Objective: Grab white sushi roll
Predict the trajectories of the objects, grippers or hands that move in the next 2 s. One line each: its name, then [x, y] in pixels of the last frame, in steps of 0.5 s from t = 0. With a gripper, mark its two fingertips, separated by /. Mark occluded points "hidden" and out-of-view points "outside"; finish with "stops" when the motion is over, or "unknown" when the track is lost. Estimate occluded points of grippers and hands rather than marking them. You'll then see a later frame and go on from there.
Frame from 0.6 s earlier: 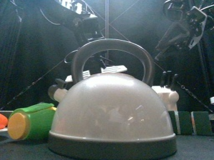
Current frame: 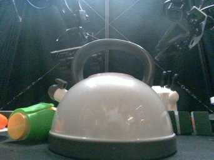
left gripper: [71, 92]/[95, 88] [35, 84]/[52, 83] [0, 76]/[10, 79] outside outside

